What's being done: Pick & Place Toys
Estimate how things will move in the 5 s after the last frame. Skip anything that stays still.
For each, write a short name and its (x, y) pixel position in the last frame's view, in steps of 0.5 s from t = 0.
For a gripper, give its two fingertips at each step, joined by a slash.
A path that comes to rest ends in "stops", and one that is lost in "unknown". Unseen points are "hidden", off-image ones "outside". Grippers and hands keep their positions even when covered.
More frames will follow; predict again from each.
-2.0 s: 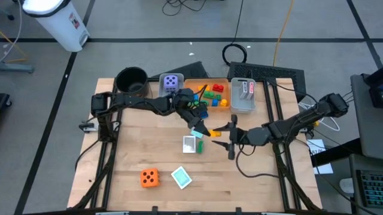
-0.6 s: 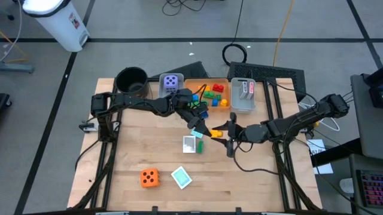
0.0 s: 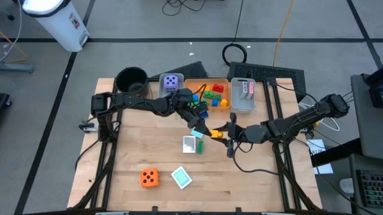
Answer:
yellow toy block: (216, 134) (217, 134) (217, 131) (224, 110) (223, 91) hidden hidden hidden hidden hidden hidden
robot's left gripper: (211, 136)/(211, 136) (212, 136)/(212, 137) (210, 130)/(210, 130) (205, 121)/(204, 120) (197, 93)/(194, 93) (178, 73)/(173, 77) (167, 79)/(166, 84) (169, 79)/(169, 85) (171, 82)/(170, 87) stops
robot's right gripper: (211, 137)/(212, 131) (211, 137)/(212, 131) (212, 135)/(213, 129) (221, 115)/(223, 110) (217, 91)/(219, 87) (204, 89)/(207, 86) (200, 91)/(203, 88) (201, 94)/(203, 91) (199, 96)/(201, 93) (201, 100)/(203, 97) (201, 102)/(203, 98)

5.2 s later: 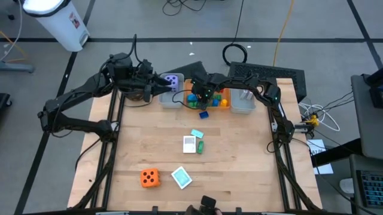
robot's left gripper: (171, 83)/(172, 88) (171, 83)/(172, 88) (172, 80)/(172, 85) (173, 76)/(172, 81) (179, 100)/(177, 107) (187, 127)/(187, 134) (193, 134)/(196, 140) (189, 148)/(195, 151) (175, 164)/(181, 168) (154, 167)/(159, 173) (145, 163)/(148, 171)
robot's right gripper: (201, 103)/(203, 97) (199, 99)/(202, 93) (196, 88)/(199, 80) (195, 74)/(200, 68) (198, 98)/(202, 89) (196, 123)/(200, 116) (214, 133)/(217, 125) (223, 144)/(225, 135) (230, 150)/(231, 142) (226, 151)/(226, 142) (222, 146)/(223, 137)

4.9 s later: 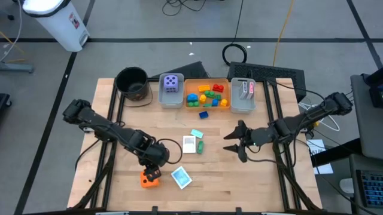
robot's left gripper: (147, 164)/(151, 171) (141, 161)/(142, 169) (143, 160)/(144, 165) (145, 155)/(146, 161) (139, 160)/(142, 169) (138, 165)/(142, 171) (138, 170)/(143, 179) (143, 165)/(146, 176) (149, 167)/(150, 177) stops
robot's right gripper: (223, 148)/(224, 139) (217, 134)/(218, 128) (216, 124)/(219, 119) stops

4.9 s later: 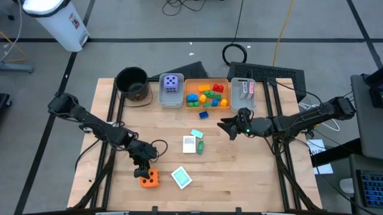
orange die: (150, 178) (150, 178) (150, 178) (156, 168) (163, 158) (170, 149) (173, 121) (177, 94) (172, 91) stops
robot's left gripper: (149, 169)/(149, 178) (149, 171)/(149, 176) (148, 171)/(149, 176) (151, 170)/(151, 173) (156, 162)/(156, 165) (166, 143)/(167, 144) (172, 109)/(173, 109) (170, 92)/(172, 91) (163, 89)/(166, 88) stops

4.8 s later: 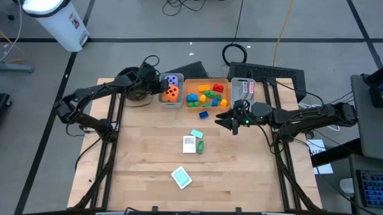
robot's left gripper: (164, 91)/(167, 90) (164, 91)/(166, 90) (162, 91)/(167, 89) (173, 88)/(177, 86) (183, 100)/(183, 104) (180, 128)/(180, 134) (173, 140)/(173, 146) stops
robot's right gripper: (215, 121)/(216, 116) (215, 121)/(216, 117) (215, 121)/(216, 117) (215, 121)/(216, 116) (218, 110)/(216, 106) (205, 125)/(207, 117) (198, 146)/(205, 143) (200, 146)/(207, 144) (199, 143)/(206, 141) (199, 145)/(206, 142) (200, 152)/(207, 149)

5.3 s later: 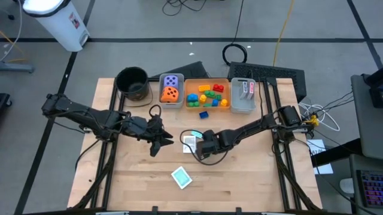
green toy block: hidden hidden (200, 139) (198, 134) (194, 132) (190, 133) (191, 135) (192, 136) (190, 134) (182, 128) (180, 120)
robot's left gripper: (173, 138)/(174, 143) (173, 138)/(174, 143) (173, 138)/(174, 143) (177, 133)/(177, 140) (182, 122)/(182, 132) (187, 126)/(185, 139) (195, 129)/(192, 142) (194, 133)/(193, 139) (192, 135)/(191, 140) (181, 125)/(180, 129) (180, 119)/(180, 121)
robot's right gripper: (205, 152)/(212, 148) (209, 151)/(213, 149) (205, 148)/(208, 145) (198, 137)/(199, 134) (196, 139)/(195, 138) (194, 137)/(192, 137) (196, 139)/(194, 139) (197, 140)/(195, 140) (196, 135)/(193, 135) (194, 114)/(189, 113) (185, 96)/(182, 90)

